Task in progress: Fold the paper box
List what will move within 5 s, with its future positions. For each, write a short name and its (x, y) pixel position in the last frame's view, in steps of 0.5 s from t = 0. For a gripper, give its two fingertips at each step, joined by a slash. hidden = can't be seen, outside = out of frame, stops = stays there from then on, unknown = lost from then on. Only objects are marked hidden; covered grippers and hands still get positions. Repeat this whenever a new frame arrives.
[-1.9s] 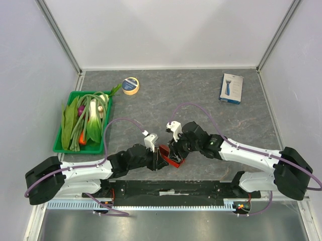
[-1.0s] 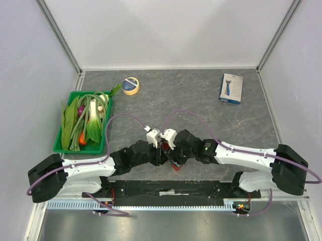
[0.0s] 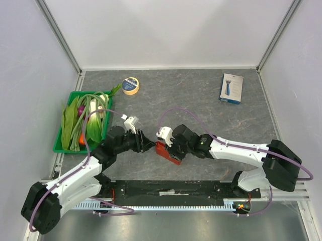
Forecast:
robot's left gripper: (151, 142)/(155, 143) (154, 139)/(158, 141) (157, 140)/(159, 141) (158, 141)/(159, 141) (158, 141)/(158, 141) (156, 142)/(156, 142) (155, 142)/(155, 142) (156, 141)/(156, 141) (155, 141)/(155, 141) stops

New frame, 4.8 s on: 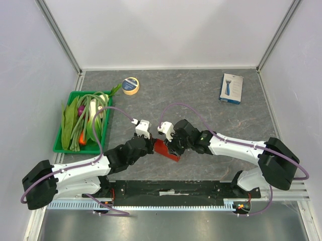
robot's right gripper: (169, 151)/(171, 148) (170, 151)/(174, 144) (165, 148)/(169, 141) (168, 150)/(171, 144) (165, 150)/(172, 140) (175, 141)/(184, 133) (185, 139)/(187, 138) (182, 142)/(184, 140) (183, 142)/(183, 142) stops

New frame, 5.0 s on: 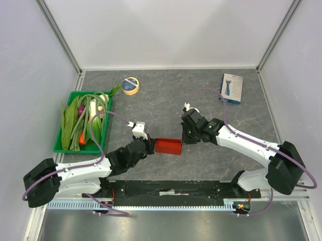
red paper box: (168, 146) (169, 146) (169, 163) (169, 165) (173, 161) (173, 159) (173, 157) (173, 157) (171, 154) (170, 151) (170, 150)
robot's left gripper: (156, 140)/(156, 140) (156, 141)/(156, 141) (155, 153)/(155, 153) (151, 153)/(154, 154) (157, 148)/(163, 151) (174, 166)/(174, 166) (177, 159)/(177, 159) (178, 158)/(178, 158) (176, 153)/(176, 153) (168, 147)/(171, 149) (153, 147)/(159, 148)
robot's right gripper: (182, 142)/(182, 142) (183, 141)/(183, 141) (184, 155)/(184, 155) (183, 151)/(183, 151) (186, 147)/(186, 147) (186, 148)/(186, 148) (183, 147)/(183, 147) (184, 143)/(193, 142) (183, 153)/(189, 152) (182, 150)/(186, 150) (179, 148)/(185, 146)

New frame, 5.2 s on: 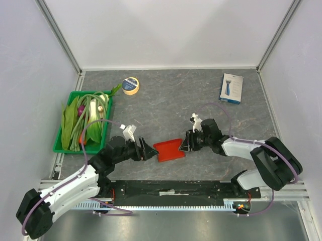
red paper box: (170, 150) (169, 147) (170, 145) (172, 143) (172, 144) (172, 144) (172, 143) (172, 143) (171, 142) (169, 144) (168, 145)
robot's left gripper: (149, 152)/(158, 152) (151, 155)/(160, 150) (154, 153)/(161, 147) (158, 150)/(161, 147) (153, 137)/(161, 132) (156, 138)/(160, 137) (159, 138)/(159, 138) (158, 134)/(158, 134) (162, 128)/(162, 128) (166, 127)/(166, 127) (172, 129)/(173, 130)
robot's right gripper: (179, 148)/(184, 147) (179, 144)/(182, 144) (181, 143)/(183, 143) (183, 142)/(185, 142) (184, 142)/(185, 142) (185, 142)/(185, 142) (185, 143)/(185, 143) (183, 142)/(183, 142) (179, 146)/(182, 145) (176, 150)/(182, 147) (173, 150)/(181, 146)

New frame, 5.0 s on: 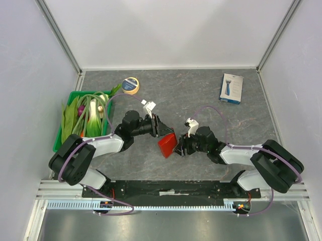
red paper box: (168, 145) (167, 142) (168, 142) (169, 142) (168, 147) (168, 146) (169, 140) (171, 138) (172, 142) stops
robot's left gripper: (171, 130)/(174, 131) (169, 135)/(175, 138) (170, 137)/(176, 143) (173, 136)/(176, 139) (166, 140)/(168, 143) (170, 141)/(170, 144) (151, 128)/(159, 133) (150, 124)/(158, 126) (157, 127)/(162, 132) (161, 129)/(163, 131) (162, 129)/(163, 131)
robot's right gripper: (173, 150)/(181, 146) (172, 148)/(180, 144) (171, 147)/(178, 144) (172, 147)/(180, 144) (176, 144)/(184, 134) (171, 156)/(173, 148) (173, 144)/(175, 142) (174, 141)/(176, 139) (176, 148)/(177, 145) stops

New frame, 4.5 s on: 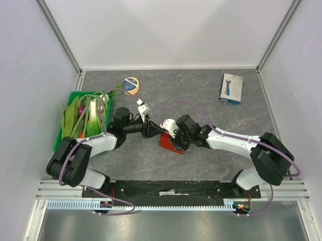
red paper box: (172, 143) (172, 143) (172, 143) (172, 143) (172, 143) (172, 143) (172, 144) (171, 145) (173, 147) (177, 146) (178, 146)
robot's left gripper: (161, 129)/(163, 131) (162, 129)/(163, 131) (162, 129)/(163, 132) (162, 131)/(162, 131) (163, 131)/(163, 131) (163, 132)/(163, 132) (163, 132)/(163, 132) (161, 136)/(161, 136) (161, 141)/(161, 141) (164, 140)/(164, 140) (165, 140)/(165, 140)
robot's right gripper: (175, 148)/(177, 145) (175, 148)/(177, 145) (175, 148)/(177, 145) (175, 148)/(177, 145) (176, 148)/(177, 145) (176, 148)/(177, 145) (176, 148)/(178, 145) (175, 149)/(177, 147) (172, 147)/(177, 140) (171, 142)/(181, 133) (194, 140)/(200, 138)

